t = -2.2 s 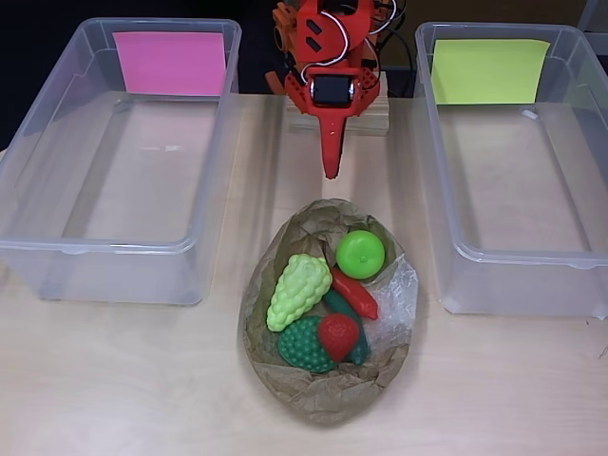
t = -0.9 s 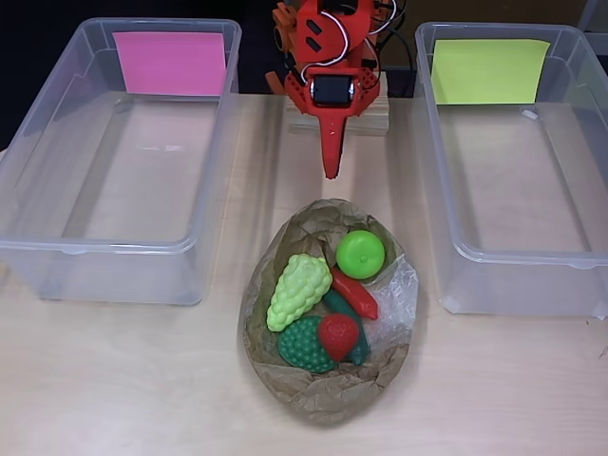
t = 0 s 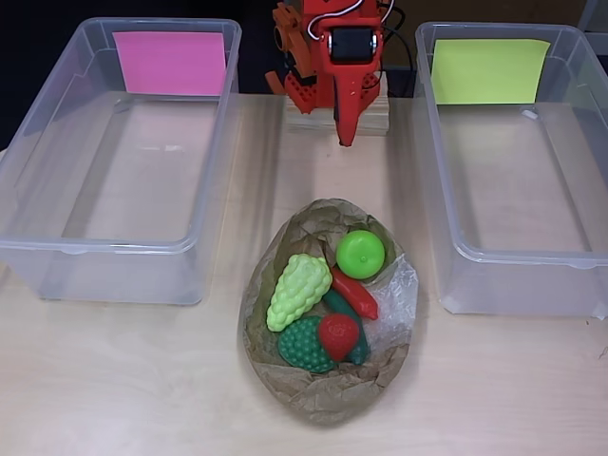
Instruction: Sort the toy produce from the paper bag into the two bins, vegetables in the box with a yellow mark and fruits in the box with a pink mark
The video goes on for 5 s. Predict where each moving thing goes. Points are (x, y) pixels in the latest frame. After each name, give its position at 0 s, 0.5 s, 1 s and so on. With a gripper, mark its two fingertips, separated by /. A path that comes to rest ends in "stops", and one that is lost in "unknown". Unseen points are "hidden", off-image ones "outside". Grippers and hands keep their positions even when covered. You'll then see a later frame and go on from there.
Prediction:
red toy strawberry: (338, 336) (338, 336) (338, 336) (337, 339) (335, 348) (335, 354) (333, 337) (291, 241) (193, 127) (182, 123) (171, 119)
gripper: (342, 148)/(342, 148) (359, 190)/(359, 190) (367, 290)/(364, 290) (369, 333)/(313, 336) (364, 348)/(314, 349) (365, 359)/(310, 365) (359, 360)/(329, 363) (316, 243)/(282, 247) (185, 115)/(148, 108) (152, 112)/(124, 98) (170, 142)/(141, 124)

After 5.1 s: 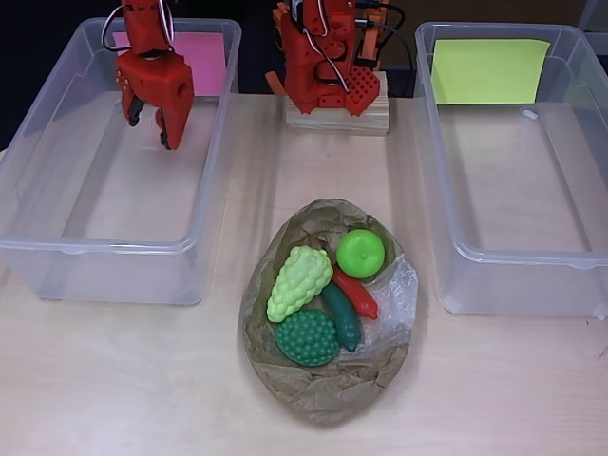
red toy strawberry: (169, 118) (168, 102) (144, 100) (142, 100) stops
light green toy grapes: (299, 282) (299, 282) (299, 282) (301, 284) (303, 286) (307, 274) (224, 180) (136, 112) (148, 142) (144, 148) (144, 148)
dark green toy chili pepper: (342, 313) (342, 313) (342, 313) (347, 318) (352, 322) (356, 325) stops
bumpy dark green custard apple: (307, 337) (307, 337) (307, 337) (312, 340) (318, 343) stops
gripper: (168, 145)/(138, 127) (170, 118)/(119, 103) (325, 210)/(272, 210) (344, 277)/(300, 270) (332, 296)/(290, 285) (336, 274)/(292, 274) (248, 160)/(198, 153) (159, 118)/(134, 98) (171, 152)/(144, 129) (168, 148)/(129, 126) (232, 158)/(171, 147)

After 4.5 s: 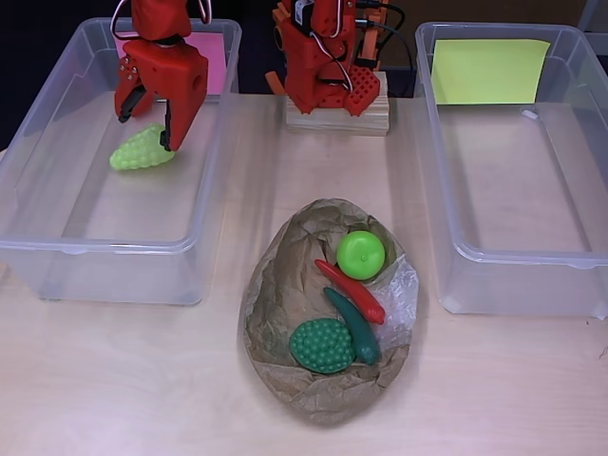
green toy apple: (360, 255) (360, 255) (360, 255) (360, 255) (355, 260) (357, 262) (336, 243) (308, 219) (211, 158) (158, 149) (153, 176)
gripper: (168, 148)/(129, 126) (232, 158)/(171, 147) (351, 206)/(291, 221) (379, 234)/(330, 248) (382, 254)/(329, 268) (380, 252)/(320, 265) (382, 265)/(344, 277) (332, 225)/(292, 235) (233, 158)/(183, 157) (171, 166)/(134, 153) (194, 176)/(140, 159)

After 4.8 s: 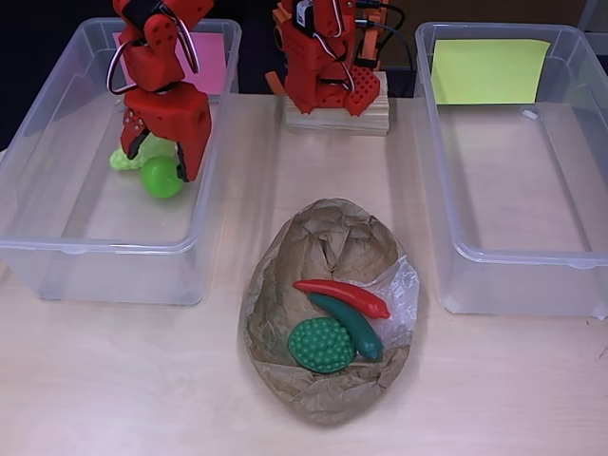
green toy apple: (161, 177) (141, 174) (128, 173) (125, 173) (128, 173) (128, 174) stops
red toy chili pepper: (346, 294) (346, 294) (346, 294) (346, 294) (346, 294) (345, 258) (344, 221) (358, 174) (427, 84) (478, 101) (482, 156)
dark green toy chili pepper: (351, 324) (351, 324) (351, 324) (351, 324) (351, 324) (352, 319) (352, 314) stops
gripper: (187, 177)/(140, 162) (184, 171)/(109, 158) (278, 219)/(206, 223) (350, 278)/(297, 299) (372, 284)/(333, 303) (371, 294)/(352, 304) (367, 273)/(351, 281) (380, 181)/(360, 184) (449, 102)/(429, 102) (507, 120)/(488, 120) (499, 148)/(468, 149)

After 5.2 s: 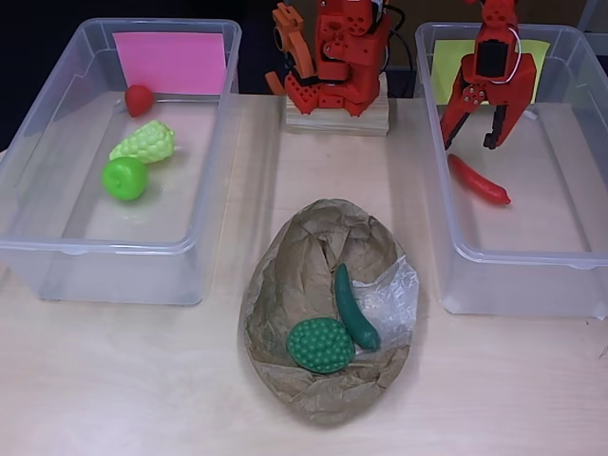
dark green toy chili pepper: (352, 310) (352, 310) (352, 310) (352, 310) (352, 310) (354, 309) (361, 307) (402, 243) (451, 164) (494, 101) (514, 117)
gripper: (492, 150)/(455, 151) (535, 159)/(511, 169) (544, 191)/(537, 202) (424, 272)/(398, 284) (370, 293)/(320, 294) (374, 310)/(335, 311) (372, 306)/(362, 307) (376, 236)/(367, 238) (448, 136)/(439, 138) (497, 102)/(488, 102) (518, 118)/(508, 119)

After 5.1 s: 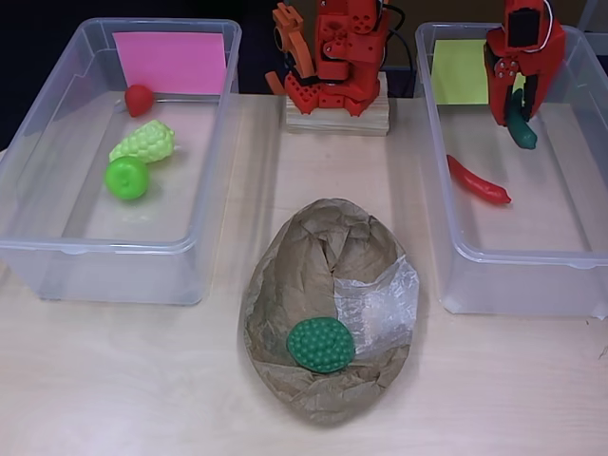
dark green toy chili pepper: (518, 121) (508, 154) stops
bumpy dark green custard apple: (321, 344) (321, 344) (321, 344) (321, 344) (321, 344) (321, 344) (321, 345) (314, 336) (314, 329) (314, 297) (306, 247)
gripper: (525, 125)/(515, 126) (527, 144)/(502, 150) (538, 135)/(517, 141) (522, 180)/(509, 188) (468, 237)/(458, 246) (360, 315)/(305, 336) (370, 341)/(307, 351) (351, 336)/(287, 347) (349, 326)/(292, 335) (347, 298)/(298, 313) (335, 236)/(285, 260)

